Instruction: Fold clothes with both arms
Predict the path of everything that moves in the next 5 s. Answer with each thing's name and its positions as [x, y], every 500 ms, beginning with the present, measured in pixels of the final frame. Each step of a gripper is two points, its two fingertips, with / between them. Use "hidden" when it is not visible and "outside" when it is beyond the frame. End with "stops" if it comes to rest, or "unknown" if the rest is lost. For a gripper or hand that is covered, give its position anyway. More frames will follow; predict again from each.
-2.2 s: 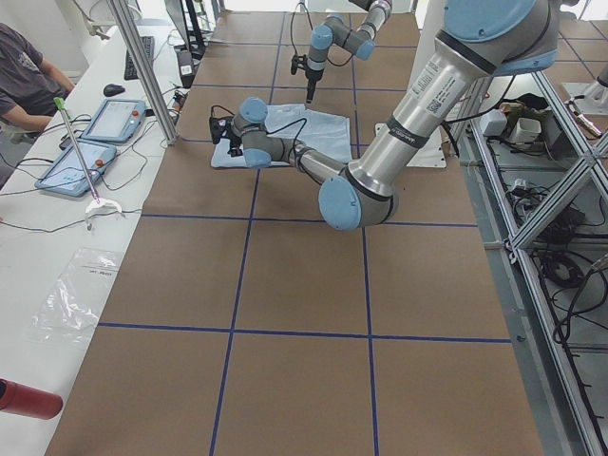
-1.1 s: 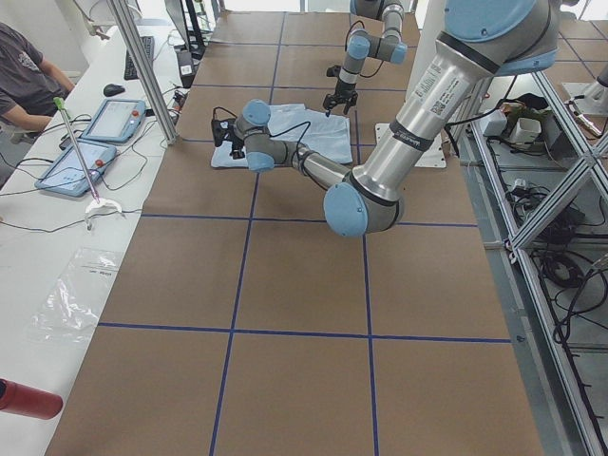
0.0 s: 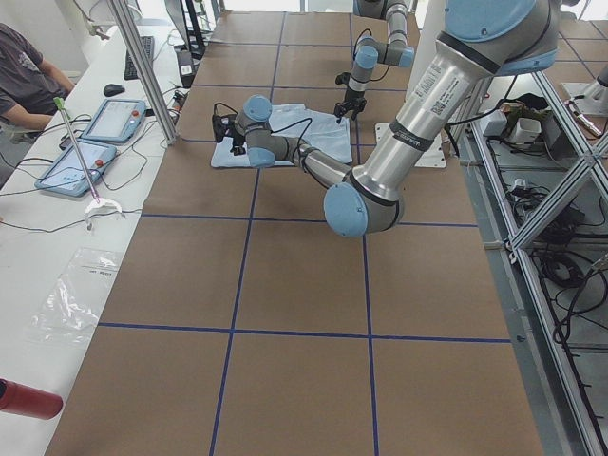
robot's left gripper: [232, 151]/[230, 136] [232, 151]/[230, 135] [233, 152]/[231, 137] [240, 147]/[237, 131] [283, 151]/[278, 136] [324, 159]/[317, 145] [347, 166]/[340, 154] [355, 168]/[348, 157] [356, 167]/[350, 158] [356, 163]/[356, 162] [357, 149]/[357, 149]
robot's right gripper: [338, 123]/[352, 120] [341, 123]/[349, 121] [343, 122]/[345, 122] [344, 119]/[344, 119] [351, 120]/[351, 120] [354, 119]/[354, 119] [354, 119]/[354, 119] [354, 119]/[354, 118] [354, 119]/[354, 118] [354, 119]/[354, 118] [356, 113]/[356, 113]

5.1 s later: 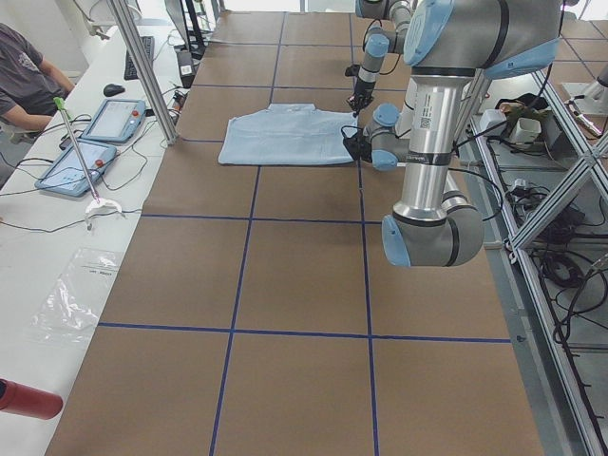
light blue shirt: [289, 137] [281, 136] [273, 135] [266, 134] [260, 134] [258, 136] stops
robot's left gripper: [357, 144]/[357, 144] [329, 116]/[329, 116] [283, 118]/[283, 118] [251, 129]/[251, 128] [228, 146]/[228, 146] [215, 158]/[213, 153] [208, 165]/[203, 145] [208, 194]/[215, 172] [215, 231]/[228, 208] [232, 265]/[250, 241] [238, 268]/[256, 244]
robot's right gripper: [357, 111]/[357, 111] [341, 95]/[341, 95] [301, 85]/[301, 85] [263, 98]/[263, 98] [243, 112]/[243, 112] [227, 110]/[235, 108] [222, 93]/[237, 88] [243, 62]/[251, 53] [267, 34]/[271, 25] [281, 17]/[282, 9] [284, 15]/[285, 7]

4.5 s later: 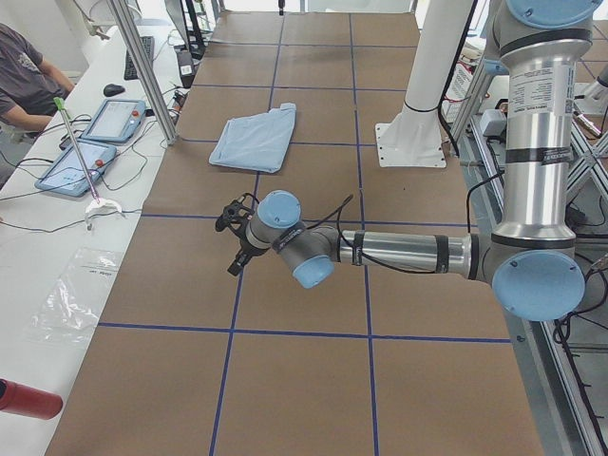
robot's left gripper: [233, 267]/[251, 243] [238, 267]/[256, 243] [237, 255]/[255, 232] [236, 254]/[254, 231] [238, 256]/[256, 232] [238, 254]/[256, 231] [237, 253]/[256, 229] [237, 255]/[255, 231] [239, 264]/[257, 239] [234, 279]/[250, 253] [229, 296]/[242, 266]

